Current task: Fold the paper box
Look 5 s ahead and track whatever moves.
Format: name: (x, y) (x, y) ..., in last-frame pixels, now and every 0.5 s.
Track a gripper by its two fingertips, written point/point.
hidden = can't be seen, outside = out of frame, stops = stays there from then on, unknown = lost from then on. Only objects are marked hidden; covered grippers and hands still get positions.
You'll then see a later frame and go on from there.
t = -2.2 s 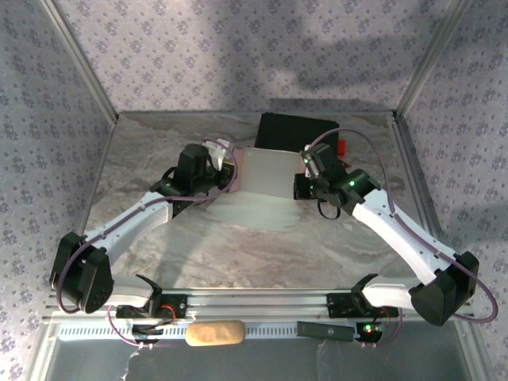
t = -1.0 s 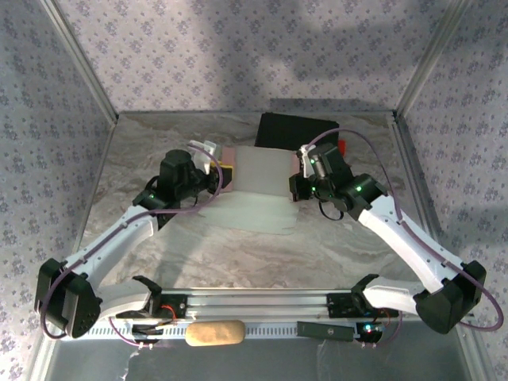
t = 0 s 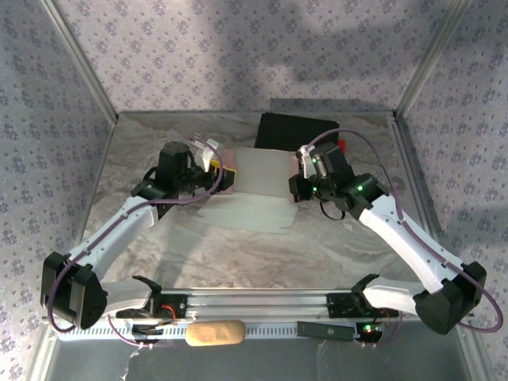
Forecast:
pink and white paper box: (254, 191) (254, 191) (255, 192) (256, 192) (257, 192) (257, 195) (255, 200) (252, 199) (251, 199) (255, 201) (257, 202)

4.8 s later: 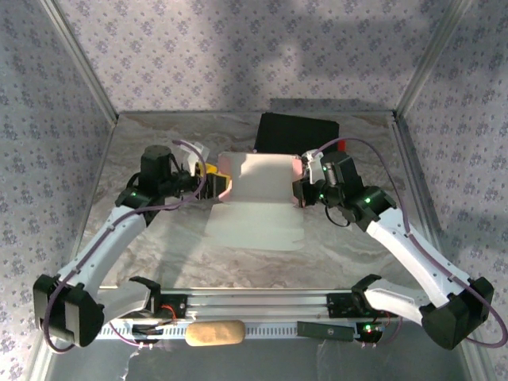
pink and white paper box: (257, 202) (257, 202) (256, 201) (256, 200) (256, 199) (257, 199) (257, 199) (255, 198) (252, 198) (249, 198) (246, 198)
robot's left gripper: (217, 170)/(229, 178) (223, 169)/(235, 176) (223, 167)/(235, 177) (223, 169)/(233, 176) (220, 169)/(230, 177) (219, 169)/(227, 175) (222, 171)/(228, 177) (225, 171)/(228, 173) (225, 170)/(227, 171) stops

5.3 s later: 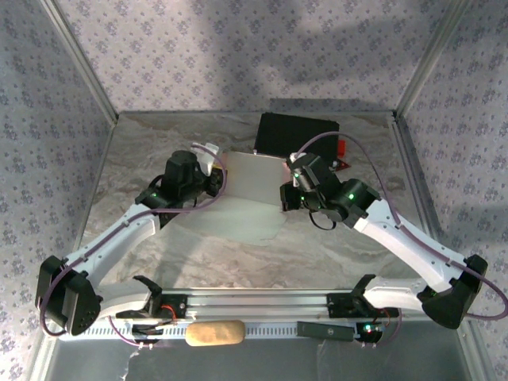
robot's left gripper: (222, 169)/(226, 171) (224, 171)/(225, 171) (225, 172)/(225, 172) (218, 169)/(226, 172) (220, 177)/(223, 178) (225, 177)/(226, 177) (206, 165)/(223, 168) (220, 170)/(221, 170) (220, 167)/(226, 169) (193, 159)/(215, 159) (192, 188)/(210, 185)

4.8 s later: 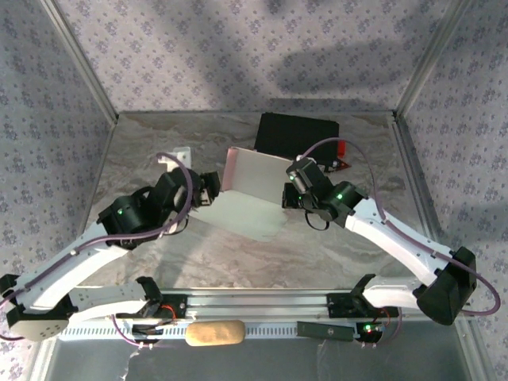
pink and white paper box: (248, 194) (252, 193) (254, 191) (250, 197) (243, 210) (236, 223) (235, 223) (236, 222) (237, 221) (239, 220) (244, 215)
robot's left gripper: (192, 176)/(212, 174) (206, 208)/(225, 200) (221, 214)/(235, 204) (222, 205)/(222, 205) (210, 190)/(210, 190) (228, 199)/(228, 199) (230, 198)/(231, 198) (234, 195)/(234, 195) (235, 193)/(235, 193) (235, 190)/(235, 191) (200, 162)/(219, 167)
robot's right gripper: (288, 193)/(289, 193) (294, 195)/(295, 195) (293, 196)/(295, 196) (278, 201)/(299, 207) (299, 182)/(319, 187) (284, 201)/(299, 200) (272, 222)/(285, 219) (271, 222)/(279, 219) (272, 221)/(276, 219) (274, 220)/(275, 219) (285, 220)/(286, 219)

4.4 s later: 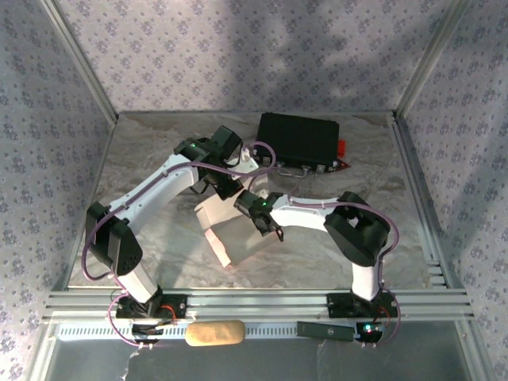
pink and white paper box: (237, 221) (243, 216) (249, 210) (254, 206) (254, 206) (254, 206) (254, 207) stops
robot's left gripper: (234, 191)/(235, 191) (214, 163)/(235, 175) (201, 239)/(212, 235) (221, 237)/(229, 233) (232, 234)/(238, 231) (234, 236)/(241, 233) (235, 238)/(243, 237) (235, 241)/(238, 241) (233, 241)/(239, 241) (234, 239)/(236, 239) (229, 238)/(236, 239)
robot's right gripper: (274, 220)/(274, 220) (281, 221)/(282, 220) (289, 219)/(290, 218) (289, 219)/(290, 219) (289, 219)/(290, 219) (289, 219)/(290, 219) (290, 219)/(291, 219) (289, 220)/(290, 220) (289, 223)/(290, 222) (291, 225)/(292, 225) (291, 226)/(292, 226)

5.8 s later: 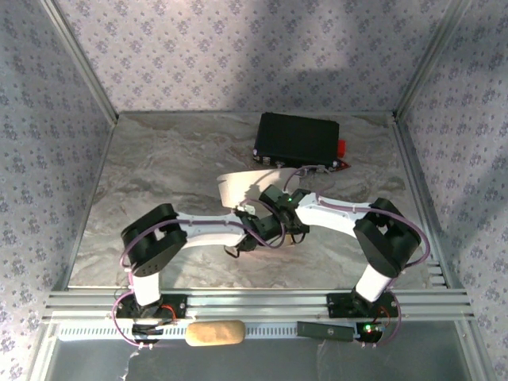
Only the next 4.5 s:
robot's left gripper: (233, 234)/(234, 234) (230, 233)/(235, 235) (229, 231)/(238, 234) (228, 230)/(234, 231) (230, 229)/(230, 229) (230, 227)/(230, 228) (230, 228)/(233, 229) (223, 226)/(235, 230) (224, 225)/(233, 228) (228, 223)/(238, 226)

